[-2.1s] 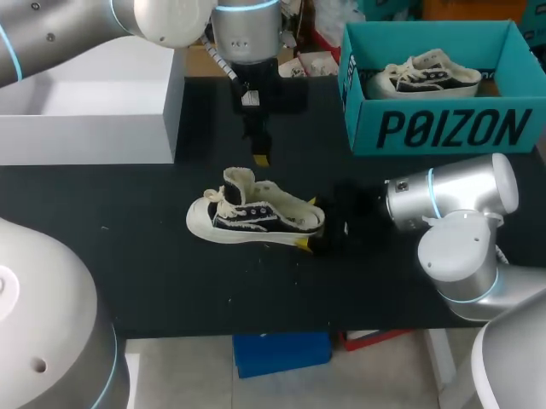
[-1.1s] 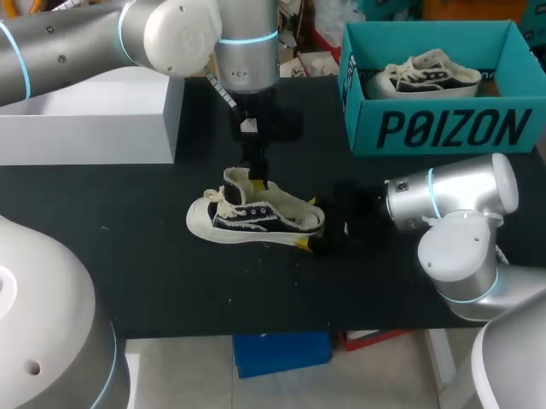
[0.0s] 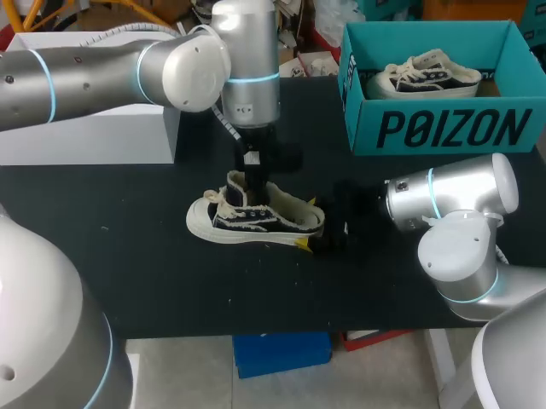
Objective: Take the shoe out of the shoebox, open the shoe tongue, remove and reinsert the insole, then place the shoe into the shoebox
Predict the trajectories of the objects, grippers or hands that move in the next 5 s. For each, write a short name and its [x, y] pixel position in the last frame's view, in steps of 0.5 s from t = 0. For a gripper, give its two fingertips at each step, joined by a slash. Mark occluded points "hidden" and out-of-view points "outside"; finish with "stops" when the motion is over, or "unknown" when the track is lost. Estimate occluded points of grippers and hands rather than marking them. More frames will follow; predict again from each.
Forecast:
robot's left gripper: [264, 223]/[264, 223] [265, 232]/[265, 232] [268, 237]/[268, 237] [268, 233]/[267, 239] [264, 227]/[263, 239] [259, 217]/[257, 234] [258, 203]/[257, 222] [252, 202]/[252, 214] [251, 211]/[251, 211] stops

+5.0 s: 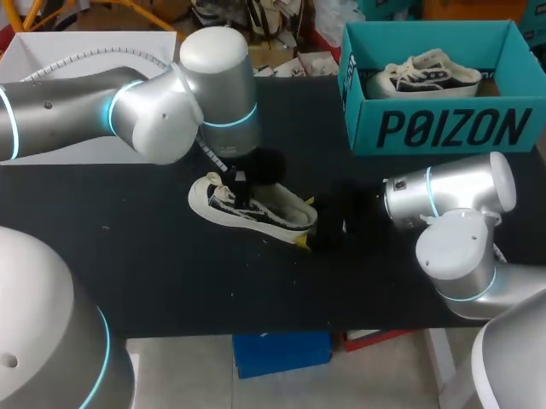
blue insole: [255, 216] [258, 214] [260, 210] [262, 210] [262, 211] [262, 211] [263, 207] [267, 210] [268, 212] [269, 210] [270, 207]
robot's left gripper: [252, 212]/[252, 212] [257, 212]/[257, 212] [264, 209]/[264, 210] [267, 211]/[267, 211] [267, 212]/[266, 212] [268, 213]/[268, 213] [265, 212]/[265, 212] [277, 213]/[274, 220] [304, 207]/[289, 237] [311, 204]/[297, 232] [313, 206]/[305, 223]

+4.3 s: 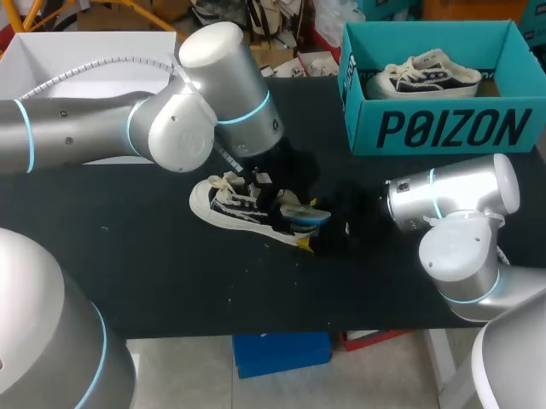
blue insole: [269, 211] [270, 208] [271, 205] [274, 199] [286, 184] [298, 169] [306, 163] [306, 160] [309, 145] [316, 136] [315, 132]
robot's left gripper: [307, 205]/[294, 234] [314, 204]/[302, 229] [311, 212]/[310, 215] [309, 205]/[307, 209] [320, 181]/[319, 185] [330, 161]/[329, 165] [336, 151]/[335, 155] [334, 149]/[333, 153] [330, 112]/[330, 115] [335, 100]/[335, 103] [331, 90]/[330, 93]

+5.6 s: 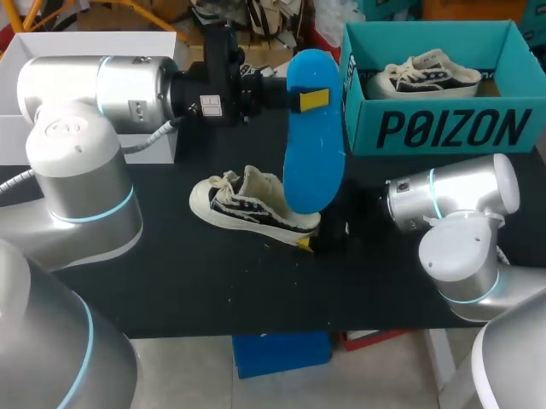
robot's right gripper: [296, 243]/[301, 215] [306, 243]/[313, 211] [313, 232]/[324, 201] [313, 223]/[324, 190] [318, 213]/[327, 180] [317, 209]/[326, 177] [312, 211]/[321, 178] [310, 212]/[319, 179] [310, 212]/[319, 179] stops

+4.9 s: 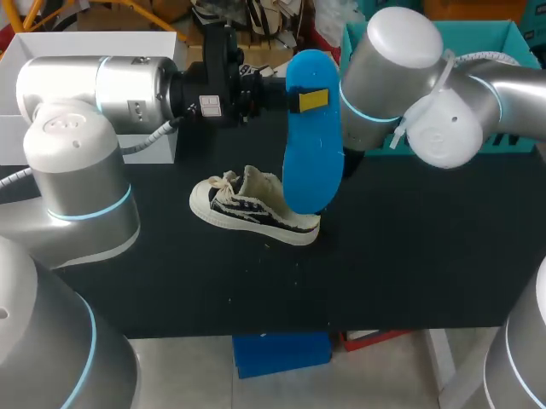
robot's right gripper: [307, 213]/[318, 180] [308, 221]/[320, 186] [311, 228]/[325, 194] [313, 233]/[327, 200] [315, 237]/[329, 204] [322, 228]/[334, 196] [318, 214]/[330, 183] [307, 204]/[319, 174] [290, 202]/[302, 172] [274, 203]/[287, 174] [268, 201]/[279, 177]

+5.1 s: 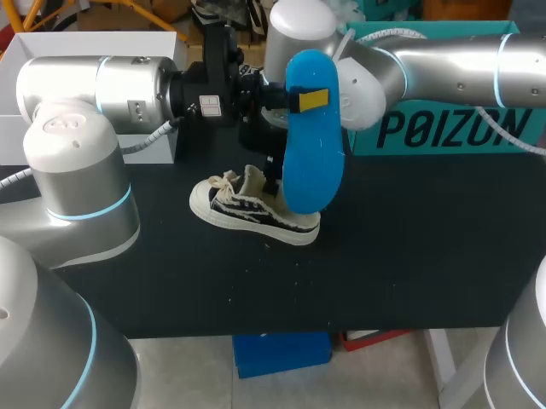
black and white canvas sneaker: [254, 209] [258, 202] [265, 185] [278, 163] [279, 164] [274, 176] [276, 184] [280, 189] stops
robot's right gripper: [268, 199]/[278, 178] [273, 189]/[273, 188] [274, 177]/[274, 176] [296, 149]/[296, 148] [295, 151]/[296, 150] [288, 165]/[289, 165] [292, 179]/[293, 179] [296, 187]/[297, 187] [288, 178]/[313, 180] [296, 148]/[335, 165] [309, 147]/[343, 168]

